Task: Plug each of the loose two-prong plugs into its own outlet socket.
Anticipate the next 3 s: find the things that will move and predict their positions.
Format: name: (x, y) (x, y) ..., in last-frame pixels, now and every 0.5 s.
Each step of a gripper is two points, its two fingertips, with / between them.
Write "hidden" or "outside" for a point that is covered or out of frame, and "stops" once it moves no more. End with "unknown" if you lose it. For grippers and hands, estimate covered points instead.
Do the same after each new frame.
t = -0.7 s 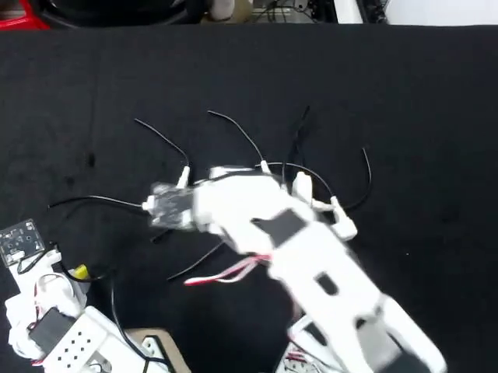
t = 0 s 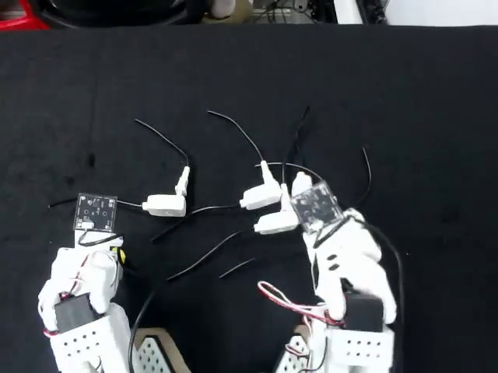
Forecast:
right gripper: (322, 216)/(312, 222) (319, 222)/(310, 228) stops

